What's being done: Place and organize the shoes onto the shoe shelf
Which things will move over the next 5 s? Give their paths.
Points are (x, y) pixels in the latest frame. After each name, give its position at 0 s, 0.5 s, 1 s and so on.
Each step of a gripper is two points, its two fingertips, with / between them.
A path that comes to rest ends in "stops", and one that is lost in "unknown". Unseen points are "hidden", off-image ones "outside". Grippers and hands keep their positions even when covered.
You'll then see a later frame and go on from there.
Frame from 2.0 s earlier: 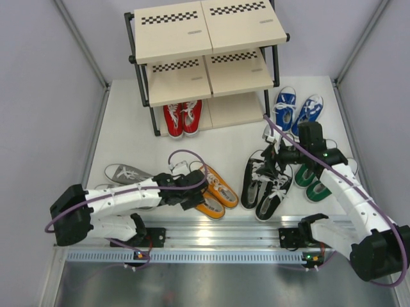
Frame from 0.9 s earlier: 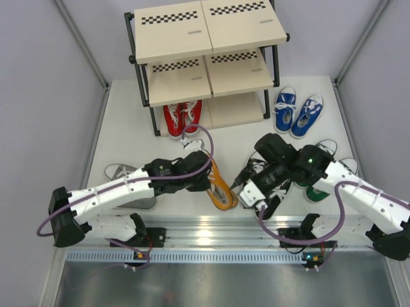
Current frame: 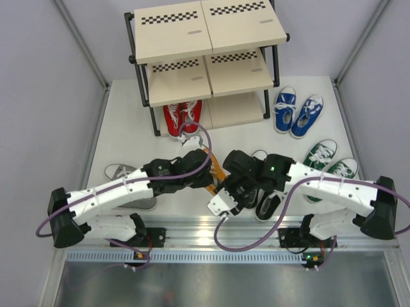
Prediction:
orange sneaker: (215, 174) (213, 171) (218, 164) (223, 155) (224, 133) (219, 114) (221, 107) (221, 103) stops
robot's left gripper: (211, 178)/(211, 178) (209, 177)/(209, 177) (205, 177)/(212, 174) (191, 169)/(209, 167) (168, 165)/(185, 172) (164, 169)/(181, 178) (164, 170)/(181, 178) (165, 170)/(182, 179) (165, 170)/(182, 179) (164, 170)/(182, 179) (176, 175)/(195, 178)
robot's right gripper: (231, 201)/(222, 191) (228, 200)/(223, 195) (227, 197)/(226, 196) (236, 183)/(235, 182) (232, 157)/(232, 157) (225, 138)/(225, 137) (227, 126)/(227, 125) (228, 121)/(227, 119) (228, 120)/(226, 112) (231, 122)/(228, 108) (239, 151)/(240, 133)

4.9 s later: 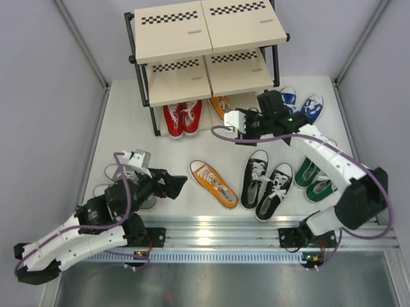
orange sneaker: (214, 184) (215, 184) (216, 183) (220, 178) (224, 172) (226, 168) (226, 169) (227, 169) (234, 170) (249, 161) (253, 143)
robot's left gripper: (167, 171)/(186, 177) (193, 188)/(210, 184) (208, 186)/(216, 182) (215, 181)/(215, 181) (218, 171)/(219, 171) (218, 171)/(219, 171) (220, 171)/(220, 171) (220, 172)/(221, 172) (216, 167)/(228, 158) (200, 166)/(215, 162) (176, 170)/(190, 172)
robot's right gripper: (237, 140)/(237, 123) (250, 174)/(254, 157) (250, 174)/(253, 157) (246, 187)/(245, 169) (241, 183)/(241, 164) (243, 193)/(241, 175) (246, 195)/(240, 183) (243, 189)/(242, 189) (247, 187)/(247, 186) (251, 166)/(251, 165) (256, 149)/(255, 148)

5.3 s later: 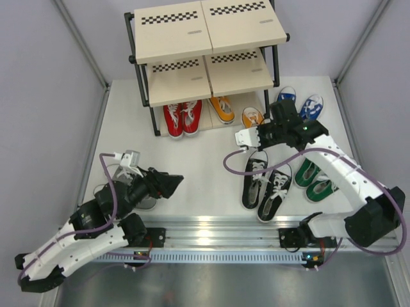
orange sneaker: (256, 130) (251, 120) (245, 109) (240, 100) stops
robot's left gripper: (168, 173)/(182, 176) (166, 174)/(180, 177) (165, 176)/(179, 179) (165, 176)/(180, 179) (165, 176)/(179, 179) (164, 176)/(179, 179) (164, 176)/(178, 179) (163, 176)/(178, 178) (165, 176)/(183, 173) (163, 175)/(178, 169) (171, 171)/(183, 166)
robot's right gripper: (256, 135)/(256, 134) (247, 117)/(247, 116) (241, 108)/(241, 107) (241, 106)/(241, 106) (242, 112)/(241, 111) (242, 115)/(241, 113) (242, 117)/(239, 108) (245, 117)/(243, 101) (251, 144)/(256, 123) (269, 152)/(279, 137) (271, 150)/(282, 136)

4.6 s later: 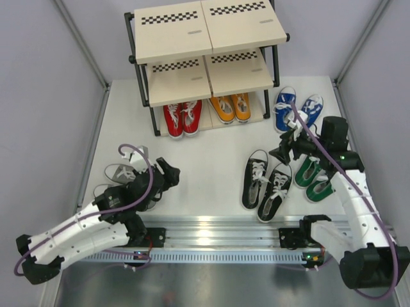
robot's left gripper: (163, 175)/(178, 170) (176, 168)/(186, 164) (212, 131)/(220, 130) (213, 116)/(222, 114) (216, 114)/(227, 112) (219, 112)/(229, 111) (227, 113)/(228, 113) (229, 113)/(229, 113) (225, 114)/(234, 117) (227, 119)/(233, 127) (228, 113)/(233, 123)

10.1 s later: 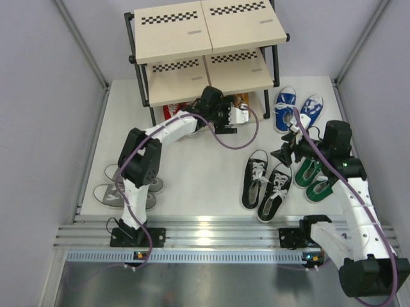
grey sneaker: (134, 178) (134, 178) (134, 178) (134, 178) (134, 178) (137, 175) (152, 170) (200, 170) (242, 177) (252, 173) (259, 170)
robot's left gripper: (230, 108)/(230, 129) (224, 115)/(232, 137) (169, 156)/(189, 158) (150, 179)/(163, 167) (143, 179)/(151, 167) (147, 179)/(152, 172) (165, 167)/(165, 167) (210, 187)/(210, 187) (246, 194)/(246, 194) (256, 191)/(256, 191) (254, 184)/(263, 195)
robot's right gripper: (272, 152)/(282, 138) (275, 150)/(286, 136) (277, 151)/(288, 137) (278, 151)/(290, 137) (278, 151)/(290, 137) (278, 151)/(290, 137) (278, 152)/(289, 138) (256, 156)/(261, 142) (248, 154)/(264, 148) (244, 160)/(255, 158) (253, 156)/(256, 154)

